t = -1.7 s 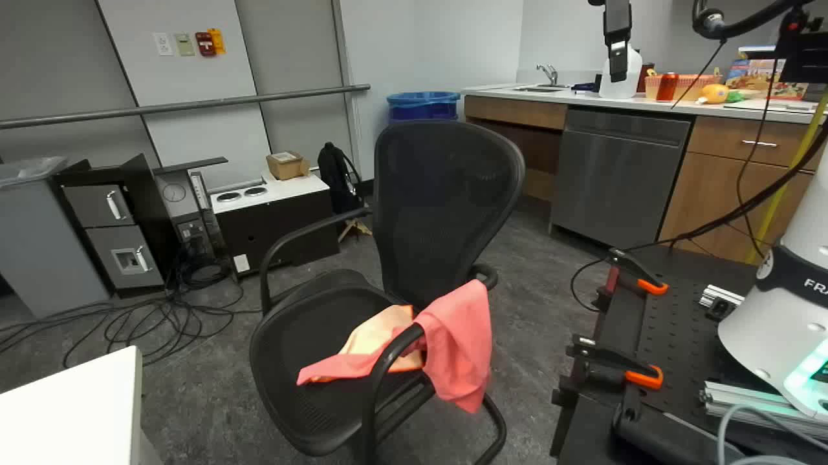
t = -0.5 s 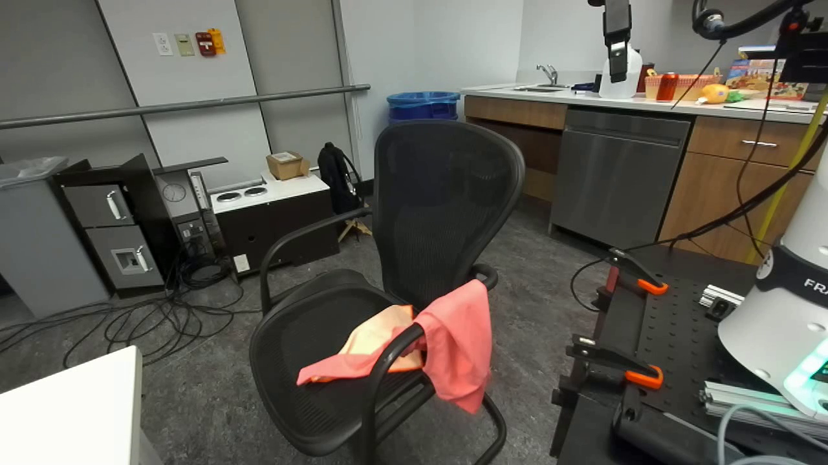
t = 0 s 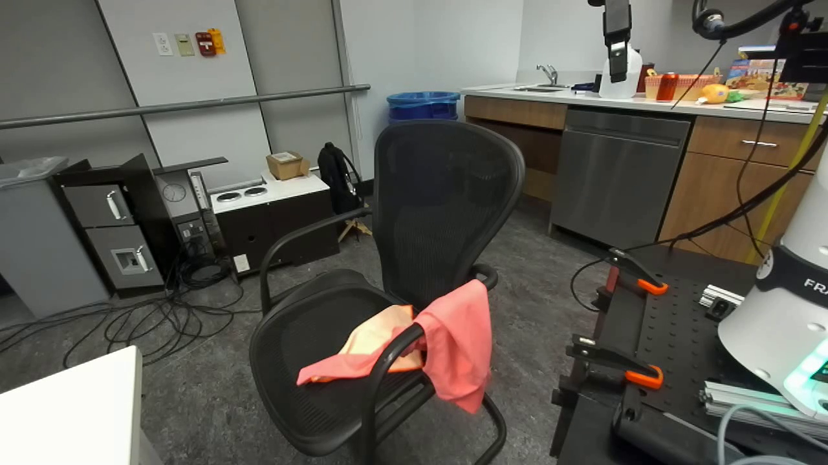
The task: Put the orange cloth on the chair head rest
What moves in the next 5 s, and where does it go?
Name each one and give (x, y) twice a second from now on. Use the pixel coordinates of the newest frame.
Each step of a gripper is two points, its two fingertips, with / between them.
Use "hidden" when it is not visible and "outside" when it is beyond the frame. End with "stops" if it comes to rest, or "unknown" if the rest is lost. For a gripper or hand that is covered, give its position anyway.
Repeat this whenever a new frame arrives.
gripper: (620, 80)/(619, 75) (620, 80)/(619, 75) (593, 81)/(593, 80) (520, 111)/(519, 121) (469, 157)/(466, 173) (462, 174)/(458, 192) (461, 179)/(458, 197) (447, 206)/(444, 224) (434, 242)/(430, 262) (434, 267)/(430, 288) (432, 278)/(427, 299)

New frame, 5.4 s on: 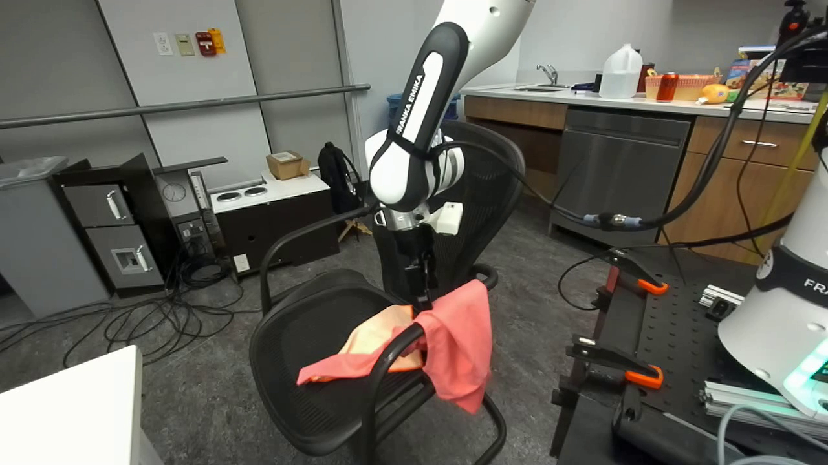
coral orange shirt: (437, 342) (437, 344) (437, 344) (436, 342) (425, 343) (409, 313) (392, 262) (387, 229) (431, 177) (464, 134) (475, 137)
gripper: (434, 287)/(428, 307) (430, 297)/(426, 309) (433, 302)/(432, 303) (425, 302)/(425, 302) (408, 286)/(407, 287) (381, 226)/(381, 226) (360, 144)/(360, 144) (366, 79)/(365, 79) (420, 19)/(420, 19) outside outside

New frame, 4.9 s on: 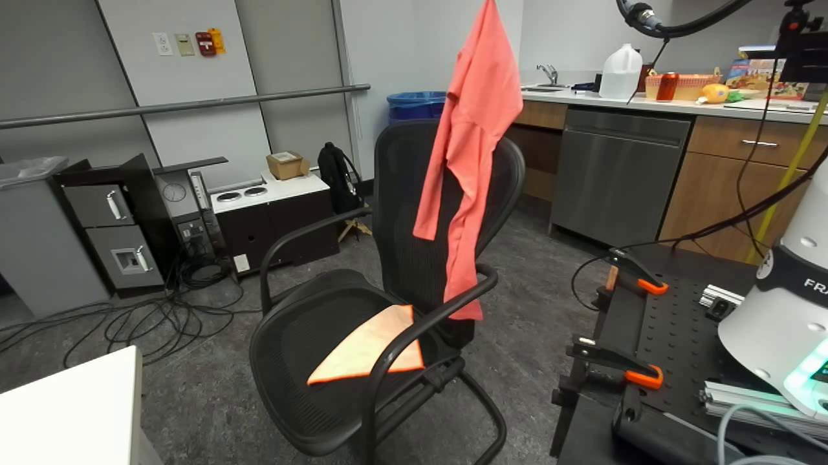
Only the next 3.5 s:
coral orange shirt: (474, 136) (478, 140) (470, 185) stops
gripper: outside (508, 2)/(507, 2) (528, 20)/(520, 20) (511, 16)/(486, 15) (497, 21)/(471, 11) (512, 29)/(488, 18) stops

